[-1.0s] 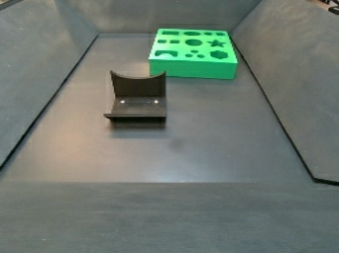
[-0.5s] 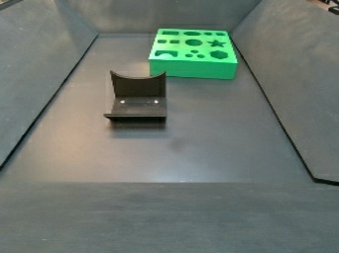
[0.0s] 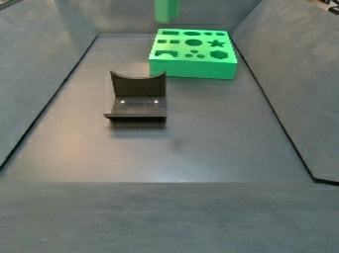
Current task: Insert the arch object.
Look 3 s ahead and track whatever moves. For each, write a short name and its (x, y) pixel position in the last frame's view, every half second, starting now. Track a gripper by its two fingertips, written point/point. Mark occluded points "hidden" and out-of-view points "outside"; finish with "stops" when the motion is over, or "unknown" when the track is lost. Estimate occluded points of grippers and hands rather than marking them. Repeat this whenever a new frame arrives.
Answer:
green arch peg: (167, 1) (166, 9) (166, 14) (167, 20) (166, 25) (165, 32) (166, 38)
robot gripper: outside (180, 3)/(176, 1) (178, 8)/(175, 5) (176, 15)/(174, 11) (174, 21)/(174, 17) (173, 29)/(173, 24) (175, 35)/(175, 31)

